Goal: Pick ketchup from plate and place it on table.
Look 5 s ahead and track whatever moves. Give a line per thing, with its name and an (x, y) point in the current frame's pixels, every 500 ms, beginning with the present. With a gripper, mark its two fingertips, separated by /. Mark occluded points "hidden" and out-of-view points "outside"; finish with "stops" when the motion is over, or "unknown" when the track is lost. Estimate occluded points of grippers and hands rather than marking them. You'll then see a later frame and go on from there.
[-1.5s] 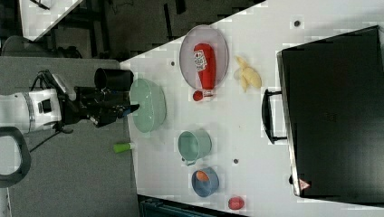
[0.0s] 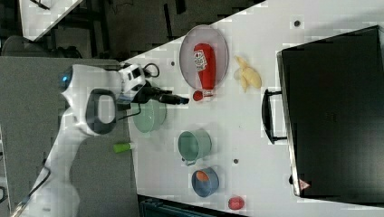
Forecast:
red ketchup bottle: (205, 67) (205, 67) (205, 67) (204, 67) (202, 67) (191, 71) (163, 83) (160, 96) (188, 110) (216, 125) (233, 134)
black robot gripper: (188, 101)/(172, 92) (204, 88)/(187, 84) (212, 78)/(193, 76) (220, 69)/(198, 68) (216, 68)/(195, 68) (204, 72)/(183, 73) (179, 87)/(155, 88) (174, 101)/(149, 100) (196, 113)/(174, 108) (218, 126)/(199, 116) (214, 128)/(196, 114)

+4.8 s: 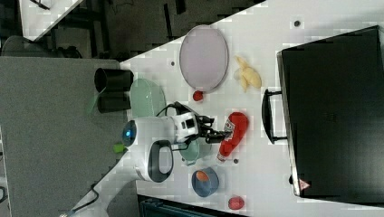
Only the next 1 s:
black robot gripper: (232, 134)/(214, 120) (189, 120)/(171, 104) (156, 110)/(138, 92)

